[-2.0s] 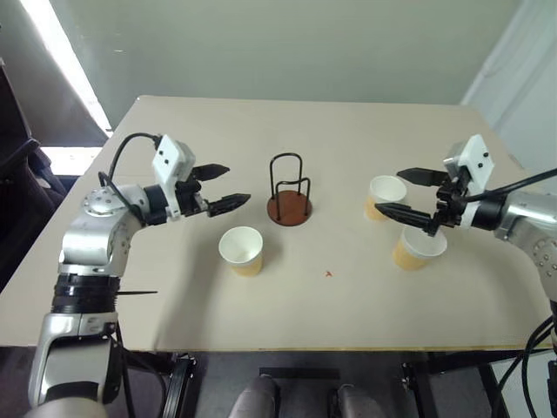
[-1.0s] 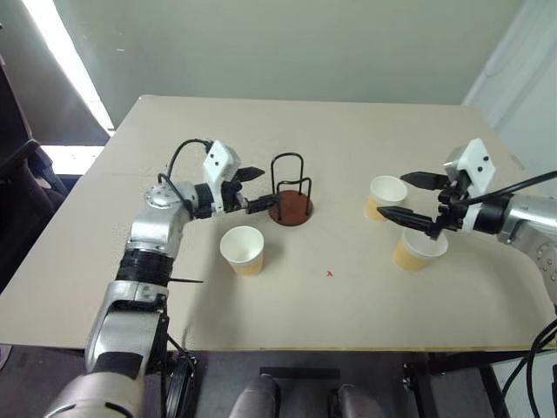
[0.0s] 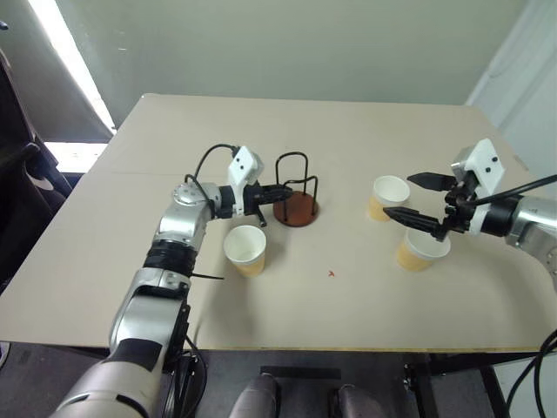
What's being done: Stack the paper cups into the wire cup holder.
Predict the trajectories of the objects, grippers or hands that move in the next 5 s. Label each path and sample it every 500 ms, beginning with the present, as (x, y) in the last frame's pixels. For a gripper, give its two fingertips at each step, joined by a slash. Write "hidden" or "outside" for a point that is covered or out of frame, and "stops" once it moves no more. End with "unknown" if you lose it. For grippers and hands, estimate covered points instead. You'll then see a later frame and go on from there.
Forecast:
wire cup holder with wooden base: (295, 193) (346, 227) (345, 256) (345, 267) stops
yellow paper cup: (386, 198) (386, 198) (386, 198) (386, 198) (386, 198) (386, 198) (386, 198) (386, 198) (385, 195) (380, 191) (371, 212)
left gripper: (292, 190)/(292, 193) (340, 224)/(341, 228) (341, 252)/(341, 256) (342, 251)/(338, 280) (333, 240)/(331, 282) (303, 197)/(308, 238) (276, 192)/(282, 232) (275, 192)/(280, 231) (272, 195)/(277, 234) (270, 204)/(273, 244) (272, 205)/(274, 246)
right gripper: (406, 179)/(382, 209) (426, 201)/(410, 239) (441, 204)/(426, 246) (446, 203)/(431, 247) (445, 194)/(429, 237) (411, 173)/(398, 214) (390, 178)/(381, 214) (386, 186)/(381, 216) (383, 194)/(379, 208) (384, 193)/(377, 205) (377, 219)/(371, 232)

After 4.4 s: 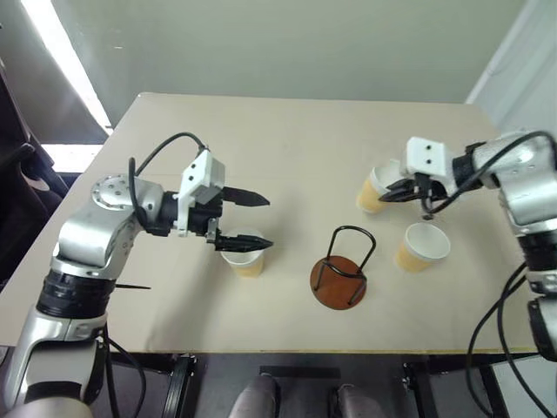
yellow paper cup: (382, 186) (373, 208) (363, 230) (344, 256) (339, 261) stops
yellow paper cup: (421, 246) (421, 246) (421, 246) (421, 246) (421, 246) (421, 246) (418, 242) (415, 235) (391, 219) (372, 228) (360, 233)
left gripper: (270, 204)/(273, 244) (272, 205)/(274, 246) (273, 206)/(274, 247) (274, 205)/(275, 246) (279, 205)/(279, 247) (282, 206)/(281, 248) (282, 206)/(281, 249) (282, 207)/(281, 250) stops
right gripper: (386, 188)/(378, 199) (379, 214)/(372, 227) (372, 240)/(366, 254) (351, 239)/(360, 276) (387, 228)/(393, 265) (410, 237)/(415, 269) (414, 240)/(415, 263) (416, 240)/(412, 253) (399, 230)/(394, 241) (380, 240)/(376, 253) (367, 249)/(365, 261)

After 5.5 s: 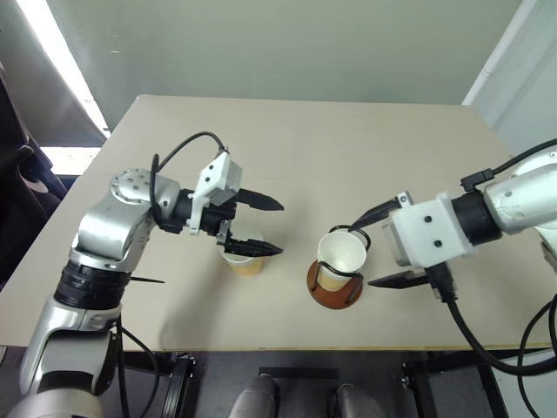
yellow paper cup: (243, 251) (243, 251) (243, 251) (243, 251) (242, 250) (244, 238) (273, 218) (303, 211) (324, 215) (345, 219) (347, 227)
left gripper: (285, 209)/(284, 251) (259, 196)/(256, 244) (253, 222)/(247, 270) (248, 231)/(241, 277) (245, 250)/(243, 271) (247, 248)/(249, 255) (271, 227)/(275, 237) (298, 219)/(302, 231) (317, 223)/(320, 236) (337, 227)/(338, 240) (342, 216)/(339, 237)
right gripper: (347, 231)/(367, 283) (344, 193)/(352, 254) (353, 203)/(364, 267) (358, 202)/(370, 265) (367, 201)/(377, 260) (387, 205)/(395, 258) (407, 206)/(413, 257) (422, 197)/(424, 251) (430, 185)/(428, 244) (439, 174)/(433, 237) (439, 169)/(429, 230)

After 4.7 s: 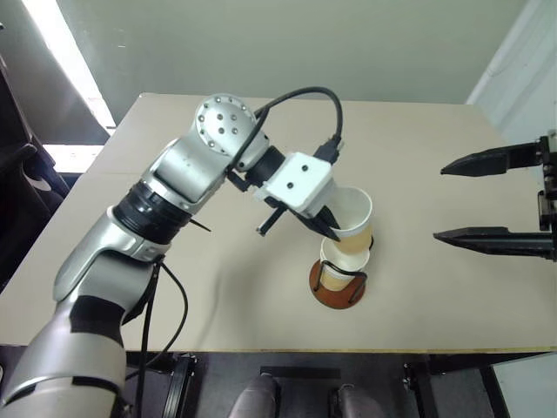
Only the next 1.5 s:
yellow paper cup: (347, 220) (346, 231) (345, 242) (345, 249)
left gripper: (340, 229)/(340, 241) (343, 207)/(338, 235) (345, 185)/(336, 228) (334, 162)/(332, 211)
right gripper: (440, 172)/(433, 235) (437, 167)/(426, 226) (434, 163)/(419, 218) (431, 162)/(411, 207)

